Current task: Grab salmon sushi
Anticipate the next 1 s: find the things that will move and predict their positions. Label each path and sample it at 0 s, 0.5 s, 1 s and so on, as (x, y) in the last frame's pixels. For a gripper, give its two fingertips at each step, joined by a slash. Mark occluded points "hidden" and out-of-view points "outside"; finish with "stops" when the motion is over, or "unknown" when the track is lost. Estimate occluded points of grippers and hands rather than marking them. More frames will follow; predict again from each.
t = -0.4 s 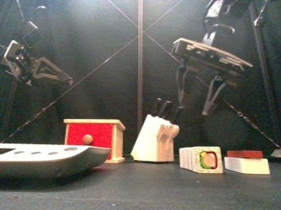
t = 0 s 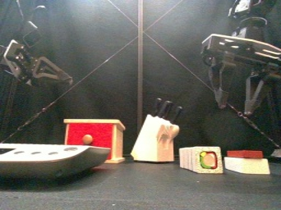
right gripper: (222, 108)/(248, 115) (227, 124)/(253, 129) (230, 151)/(257, 152)

